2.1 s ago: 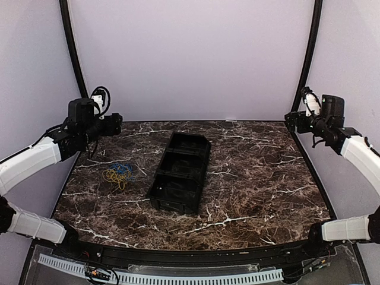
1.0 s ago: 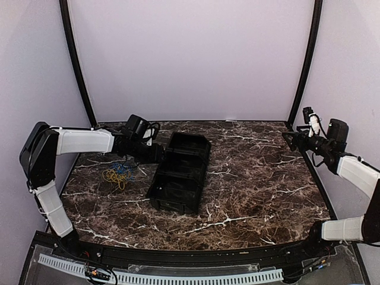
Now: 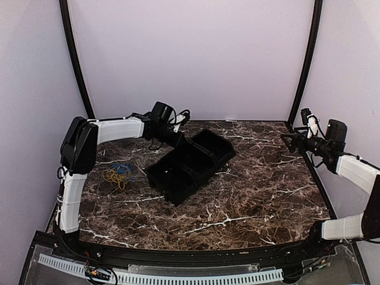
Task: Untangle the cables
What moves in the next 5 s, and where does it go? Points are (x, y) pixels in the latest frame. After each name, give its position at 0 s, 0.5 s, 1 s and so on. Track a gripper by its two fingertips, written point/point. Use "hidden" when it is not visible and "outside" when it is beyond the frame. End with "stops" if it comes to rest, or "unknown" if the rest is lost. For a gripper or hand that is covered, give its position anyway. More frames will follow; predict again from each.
black three-compartment bin: (190, 166) (191, 156) (190, 156) (190, 156) (188, 151) stops
yellow cable: (116, 178) (116, 178) (116, 178) (116, 178) (116, 178) (117, 179) (124, 181) (145, 188) (157, 197) stops
blue cable: (122, 170) (122, 170) (122, 170) (122, 170) (122, 170) hidden hidden (155, 184) (165, 190) stops
gray cable: (123, 173) (123, 173) (123, 173) (123, 173) (123, 173) hidden hidden hidden (160, 193) stops
gray cable: (122, 173) (122, 173) (122, 173) (122, 173) (122, 173) hidden hidden hidden (167, 194) stops
robot's left gripper: (184, 143)/(186, 143) (188, 129)/(191, 132) (180, 134)/(188, 139) (164, 174)/(166, 175) (146, 163)/(149, 164) (115, 160)/(134, 161) (124, 180)/(135, 180) (159, 191)/(167, 193) (141, 178)/(158, 183) (121, 184)/(133, 183) (132, 194)/(137, 194)
robot's right gripper: (281, 136)/(295, 130) (281, 136)/(294, 130) (281, 137)/(294, 131) (281, 138)/(293, 132) (281, 138)/(294, 132) (281, 139)/(294, 132) (281, 139)/(293, 133) (281, 139)/(293, 133) (260, 144)/(268, 132) (206, 175)/(205, 159) (167, 194)/(165, 179)

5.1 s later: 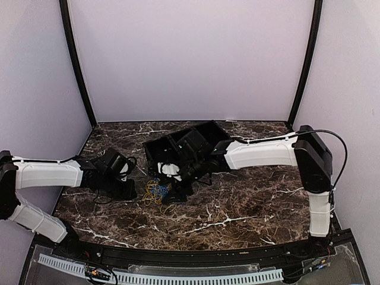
black three-compartment bin: (188, 149) (188, 149) (196, 152) (202, 154) stops
yellow cable: (157, 196) (155, 193) (180, 195) (202, 200) stops
blue cable: (163, 191) (167, 191) (192, 192) (216, 200) stops
gray cable: (159, 194) (152, 191) (137, 152) (138, 128) (175, 145) (197, 153) (201, 152) (204, 142) (206, 129) (200, 140) (194, 152)
gray cable: (167, 194) hidden hidden (216, 200) stops
robot's left gripper: (134, 195)/(136, 195) (133, 189)/(133, 189) (120, 133)/(121, 133) (137, 123)/(138, 123) (170, 122)/(171, 122) (193, 140)/(194, 140) (193, 138)/(197, 138) (181, 150)/(183, 149) (144, 151)/(149, 150) (135, 147)/(142, 144) (137, 151)/(144, 149)
robot's right gripper: (163, 202)/(161, 185) (154, 200)/(155, 191) (180, 203)/(180, 202) (210, 195)/(210, 181) (206, 148)/(210, 136) (203, 138)/(205, 128) (199, 137)/(200, 137) (202, 129)/(202, 129) (207, 115)/(208, 114) (201, 125)/(201, 125) (192, 143)/(193, 143)

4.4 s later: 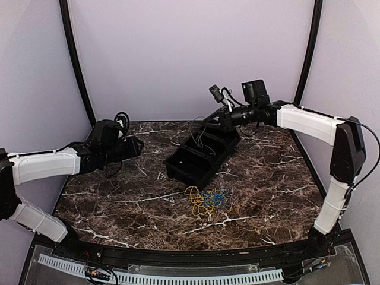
black three-compartment bin: (202, 154) (202, 154) (202, 154) (202, 153) (201, 150) (200, 146) stops
yellow cable: (202, 201) (202, 201) (202, 201) (202, 201) (202, 200) (201, 199) (201, 199) (201, 199) (201, 199) (201, 198) (203, 193)
blue cable: (216, 198) (216, 198) (216, 198) (216, 198) (214, 197) (213, 196) (213, 196) (213, 196) (213, 196) (211, 192) (211, 185)
gray cable: (201, 138) (195, 150) (190, 162) (187, 165) (181, 159) (175, 152) stops
gray cable: (216, 198) (216, 198) (216, 198) (215, 198) (214, 196) (212, 195) (212, 195) (212, 195) (212, 195) (207, 185) (202, 169)
robot's left gripper: (136, 146)/(143, 144) (137, 151)/(144, 149) (139, 155)/(147, 152) (167, 170)/(175, 166) (164, 157)/(168, 155) (158, 144)/(166, 142) (153, 143)/(161, 141) (170, 155)/(177, 156) (164, 161)/(171, 163) (191, 175)/(199, 184) (202, 169)/(212, 176)
robot's right gripper: (202, 124)/(202, 124) (194, 139)/(194, 138) (189, 143)/(193, 140) (210, 143)/(215, 135) (223, 155)/(227, 146) (223, 159)/(226, 151) (211, 173)/(212, 168) (202, 189)/(202, 182) (203, 188)/(203, 188) (198, 177)/(198, 177) (204, 159)/(204, 159)

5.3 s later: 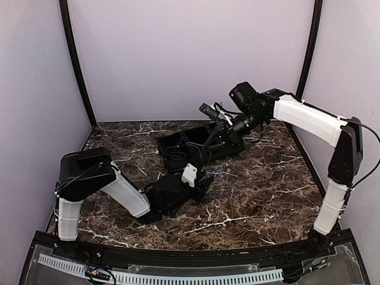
yellow cable: (205, 188) (211, 183) (230, 193) (240, 198) (241, 199) (240, 199) (240, 199) (239, 199) (233, 197) stops
blue cable: (213, 179) (215, 173) (233, 179) (247, 187) (250, 189) (246, 187) (245, 187) (242, 188) (231, 190) stops
gray cable: (201, 158) (217, 117) (233, 105) (226, 123) (220, 130) (220, 124) (220, 125) (215, 138) (206, 161) (198, 152) (175, 134)
robot's left gripper: (205, 173)/(213, 178) (207, 182)/(211, 186) (207, 192)/(209, 194) (207, 175)/(218, 185) (222, 162)/(234, 171) (229, 150)/(238, 156) (238, 156)/(242, 159) (227, 162)/(227, 162) (213, 159)/(214, 159) (204, 148)/(205, 148) (149, 96)/(150, 97)
robot's right gripper: (204, 150)/(204, 150) (225, 91)/(225, 91) (251, 70)/(251, 70) (228, 125)/(228, 125) (223, 116)/(223, 116) (223, 112)/(223, 111) (223, 111)/(223, 111) (233, 140)/(233, 130) (221, 179)/(221, 168) (218, 186)/(218, 183) (218, 186)/(219, 182)

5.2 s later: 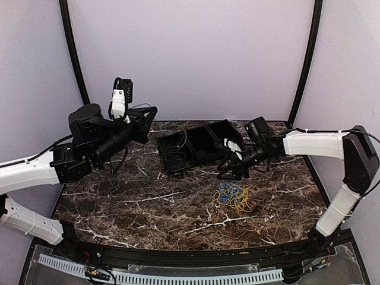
yellow cable: (234, 199) (240, 198) stops
blue cable: (230, 192) (247, 188) stops
gray cable: (165, 126) (177, 136) (194, 130) (197, 135) (187, 143) (182, 145) (179, 146) (177, 150) stops
robot's left gripper: (155, 109)/(156, 109) (166, 119)/(166, 119) (188, 112)/(189, 112) (190, 123)/(190, 123) (183, 128)/(183, 128) (172, 129)/(172, 129) (170, 131)/(170, 131) (167, 136)/(167, 136) (173, 138)/(173, 138) (180, 139)/(181, 139) (177, 148)/(181, 147)
robot's right gripper: (218, 177)/(219, 169) (235, 150)/(235, 138) (253, 164)/(256, 154) (255, 163)/(259, 155) (255, 164)/(259, 156) (254, 166)/(258, 157) stops

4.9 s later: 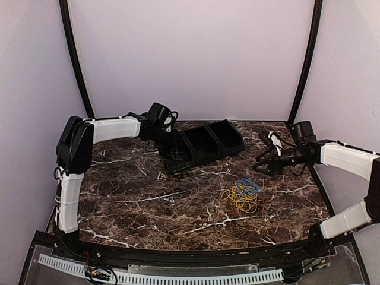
yellow cable: (242, 198) (242, 198) (242, 198) (242, 198) (242, 198) (242, 198) (242, 198) (242, 198) (240, 198) (233, 191) (227, 185)
robot's left gripper: (178, 146)/(179, 146) (175, 144)/(184, 143) (166, 142)/(175, 142) (208, 158)/(215, 162) (222, 189)/(229, 193) (222, 196)/(229, 202) (224, 199)/(226, 201) (222, 195)/(223, 195) (220, 172)/(221, 172) (206, 144)/(207, 144) (136, 47)/(137, 47)
robot's right gripper: (253, 168)/(257, 160) (253, 168)/(257, 160) (253, 169)/(256, 161) (256, 176)/(258, 169) (251, 186)/(253, 176) (249, 186)/(250, 176) (248, 186)/(249, 175) (242, 191)/(241, 176) (227, 190)/(227, 178) (221, 191)/(221, 188) (222, 193)/(222, 192)

